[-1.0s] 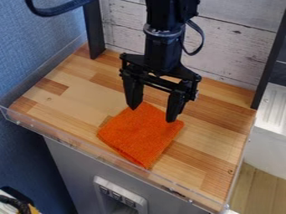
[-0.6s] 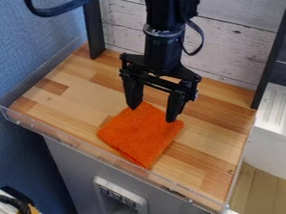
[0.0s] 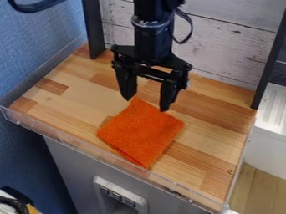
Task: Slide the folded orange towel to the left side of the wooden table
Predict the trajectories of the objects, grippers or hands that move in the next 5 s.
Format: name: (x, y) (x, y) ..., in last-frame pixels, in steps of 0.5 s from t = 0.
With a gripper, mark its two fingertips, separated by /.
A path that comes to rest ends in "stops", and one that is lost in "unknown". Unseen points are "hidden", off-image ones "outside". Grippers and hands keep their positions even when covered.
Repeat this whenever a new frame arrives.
folded orange towel: (141, 132) (141, 132) (141, 132) (141, 132) (141, 132) (138, 130) (123, 123) (101, 114) (79, 107) (71, 104) (70, 98)
black robot gripper: (128, 100)/(164, 111) (130, 96)/(161, 105) (145, 106)/(158, 110) (155, 115)/(161, 116) (156, 127)/(161, 129) (152, 131)/(157, 133) (135, 124)/(140, 126) (112, 114)/(117, 116) (88, 107)/(93, 108) (77, 97)/(82, 98) (77, 78)/(94, 82)

